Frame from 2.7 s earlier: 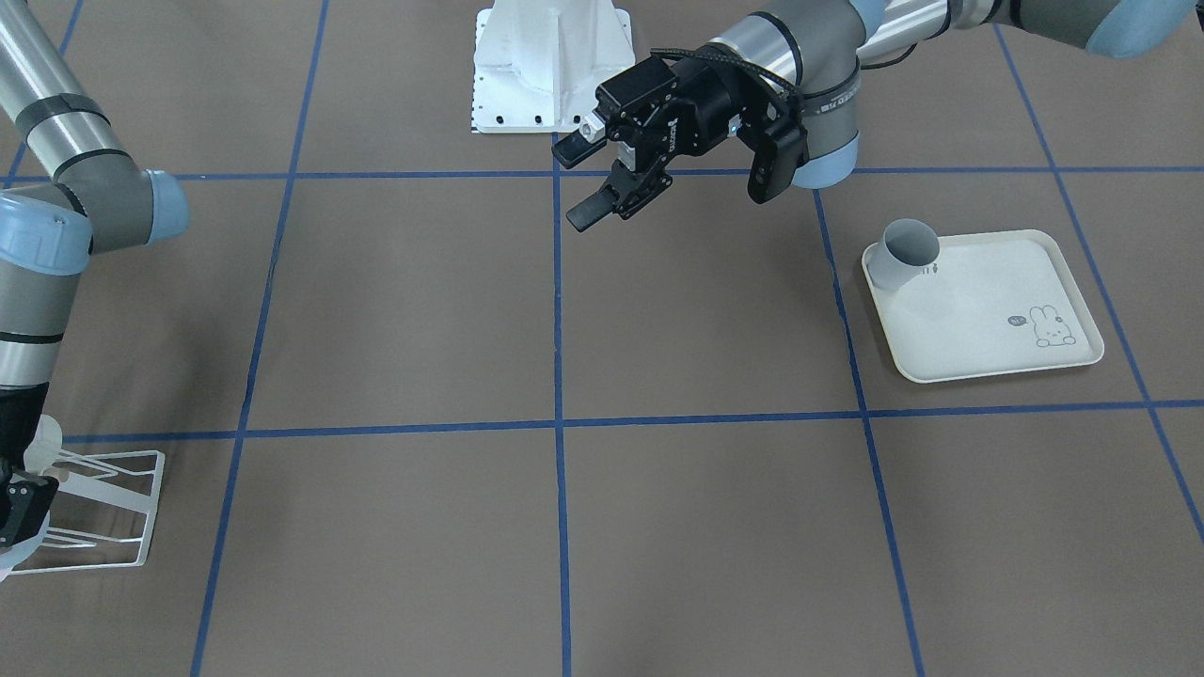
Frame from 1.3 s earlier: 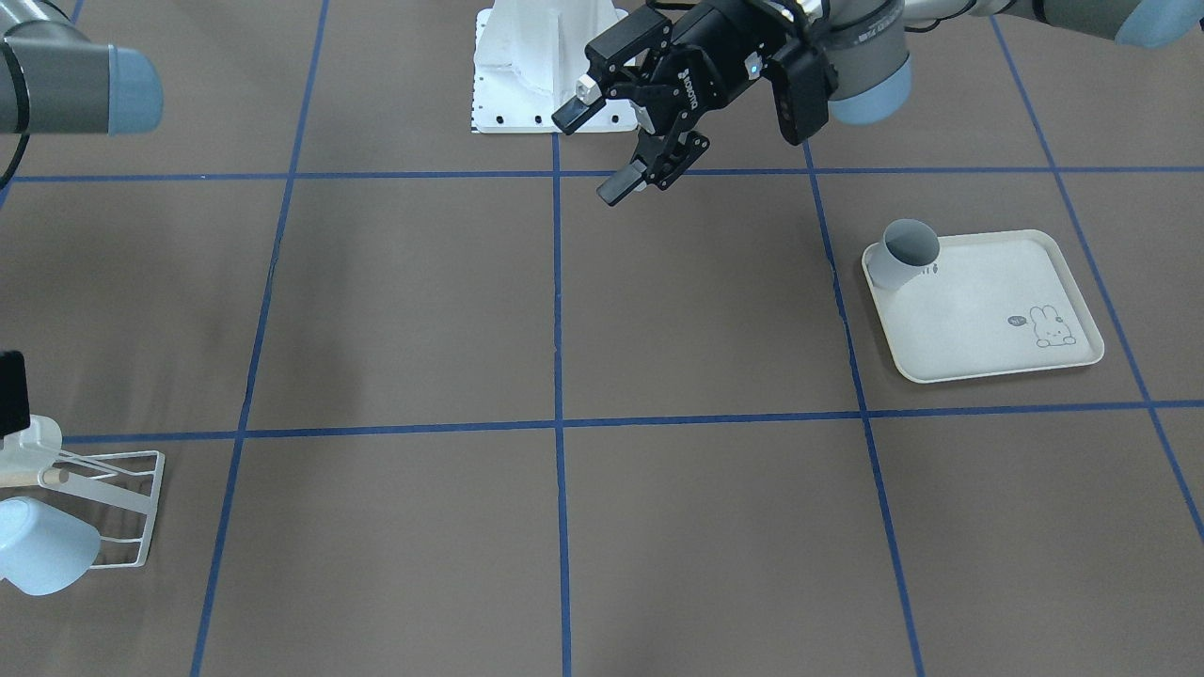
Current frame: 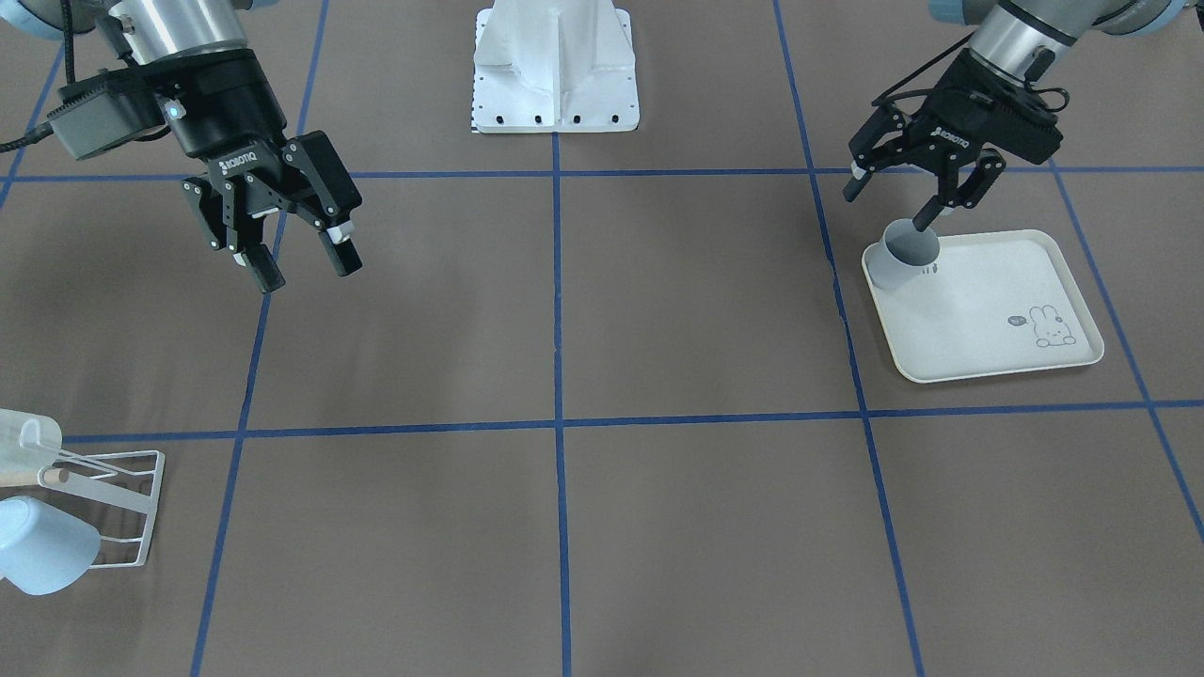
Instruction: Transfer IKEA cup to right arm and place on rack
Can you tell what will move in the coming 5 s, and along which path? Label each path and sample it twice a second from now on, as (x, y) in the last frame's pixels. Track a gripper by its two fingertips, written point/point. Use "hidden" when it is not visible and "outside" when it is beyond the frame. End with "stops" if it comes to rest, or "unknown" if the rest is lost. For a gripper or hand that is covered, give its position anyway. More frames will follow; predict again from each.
grey cup: (903, 254) (903, 254) (903, 254) (903, 254) (903, 254) (902, 254) (901, 254) (924, 277) (953, 305) (981, 334) (981, 379)
robot's left gripper: (914, 229)/(849, 201) (965, 239)/(901, 210) (965, 272)/(904, 245) (961, 277)/(905, 252) (964, 275)/(910, 252) (958, 276)/(916, 258) (952, 275)/(920, 262) (934, 268)/(932, 267) (977, 278)/(975, 278) (1030, 326)/(1029, 326) (1030, 390)/(1028, 390)
robot's right gripper: (351, 273)/(279, 290) (366, 276)/(298, 294) (364, 280)/(298, 299) (364, 280)/(298, 299) (364, 278)/(299, 298) (365, 278)/(299, 298) (365, 278)/(299, 298) (366, 276)/(301, 297) (371, 272)/(306, 293) (380, 262)/(319, 287) (426, 261)/(368, 286)

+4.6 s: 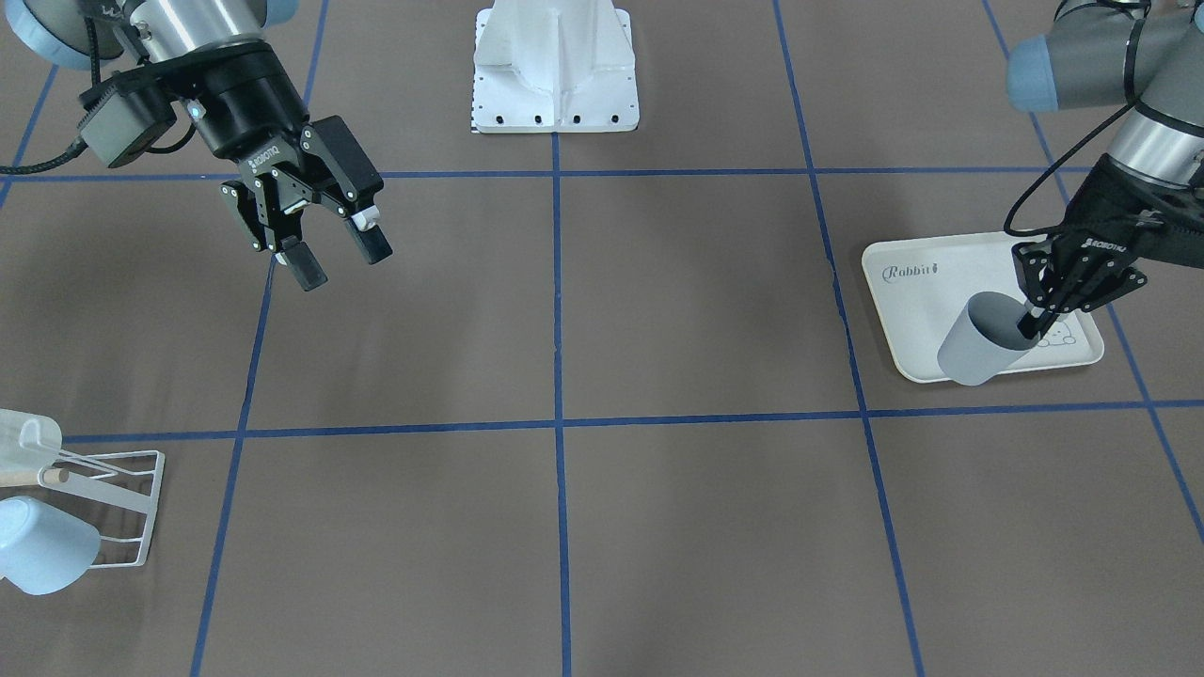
grey cup: (986, 338) (980, 387) (974, 435) (920, 448) (770, 392) (679, 357) (633, 336) (601, 314) (584, 291) (558, 273) (544, 263)
robot's left gripper: (1030, 335)/(1029, 335) (1026, 397)/(1025, 397) (1014, 438)/(1014, 438) (952, 439)/(952, 439) (759, 379)/(760, 379) (662, 341)/(662, 341) (628, 326)/(630, 326) (609, 306)/(610, 306) (590, 284)/(591, 284) (561, 266)/(561, 266) (551, 256)/(552, 257)
robot's right gripper: (382, 261)/(322, 286) (439, 258)/(381, 284) (501, 259)/(457, 292) (525, 242)/(500, 281) (542, 229)/(520, 271) (568, 245)/(543, 284) (570, 249)/(545, 288) (561, 264)/(536, 301) stops

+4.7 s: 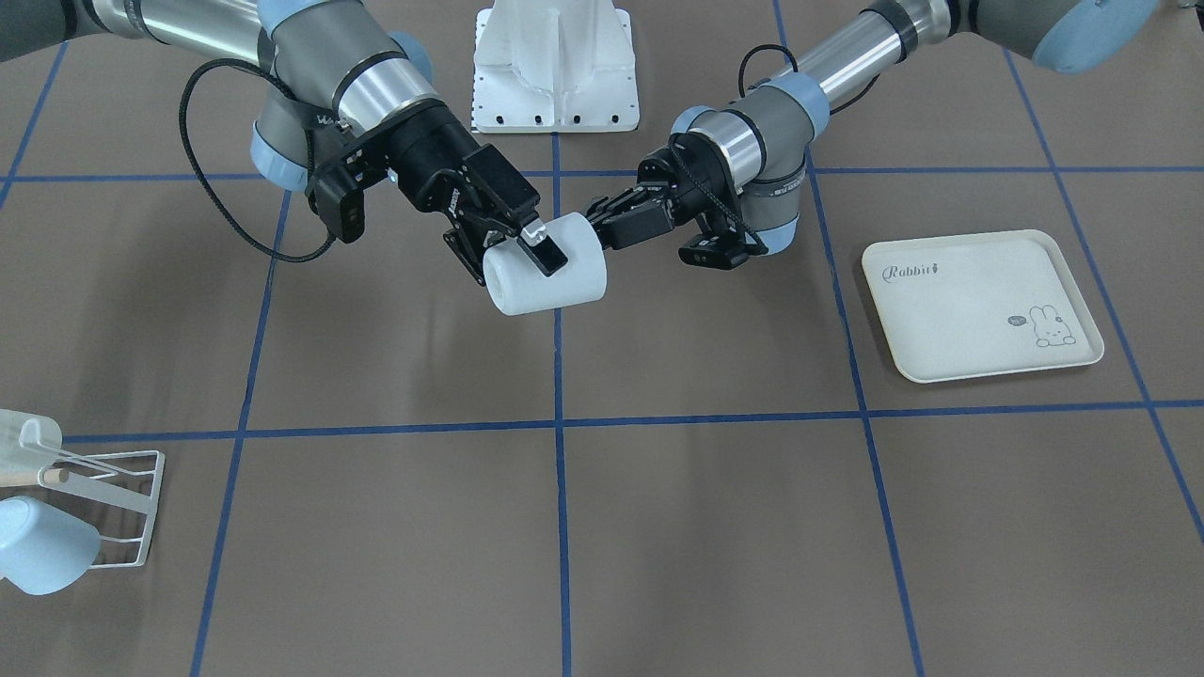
grey cup: (546, 265) (542, 262) (528, 267) (511, 273) (416, 294) (227, 334) (39, 374) (4, 392) (10, 405) (17, 413) (26, 419)
robot's left gripper: (555, 260)/(555, 260) (551, 255)/(551, 255) (546, 240)/(547, 240) (539, 237)/(568, 235) (544, 239)/(576, 223) (580, 283)/(590, 250) (664, 310)/(651, 269) (733, 318)/(707, 277) stops
robot's right gripper: (559, 270)/(534, 306) (556, 273)/(533, 308) (555, 290)/(537, 314) (539, 301)/(523, 325) (434, 351)/(422, 374) (152, 435)/(130, 447) outside outside outside outside (14, 467)/outside

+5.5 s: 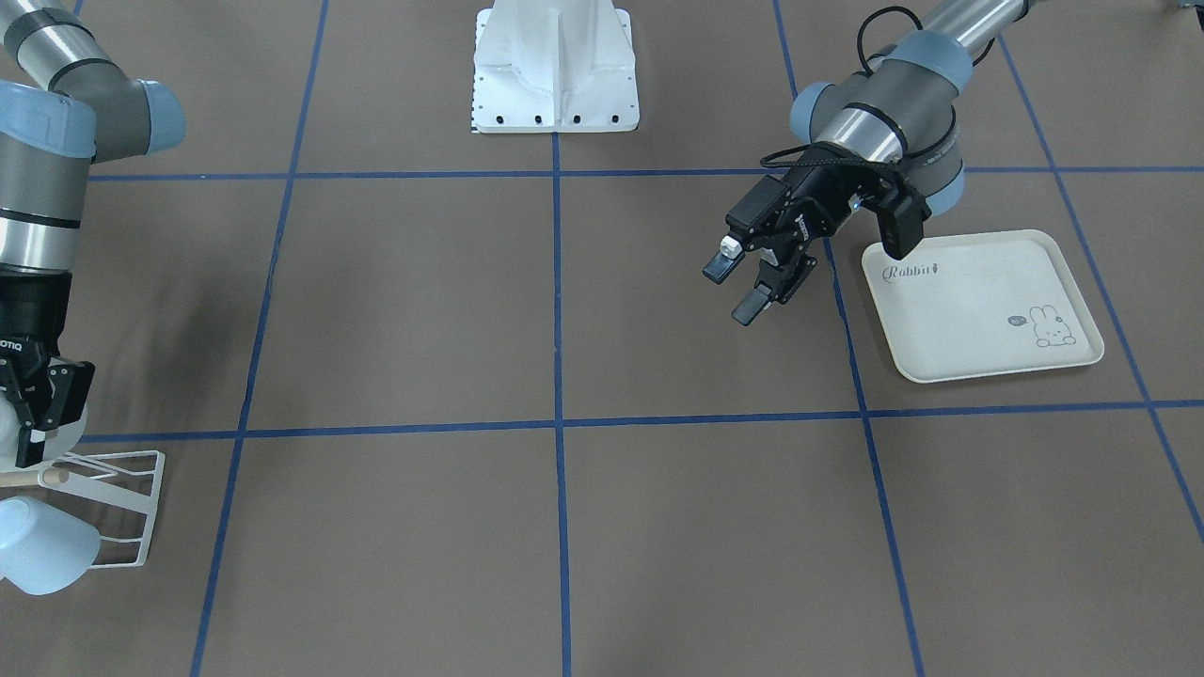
grey cup: (34, 425) (36, 426) (58, 431) (72, 434) stops
robot's left gripper: (737, 322)/(710, 281) (737, 320)/(710, 279) (737, 320)/(710, 279) (750, 329)/(716, 288) (857, 360)/(798, 323) (1064, 383)/(978, 350) outside/(1137, 337) outside outside outside outside
robot's right gripper: (25, 465)/outside (23, 463)/outside (38, 458)/outside (55, 440)/outside (18, 383)/outside outside outside outside outside stops

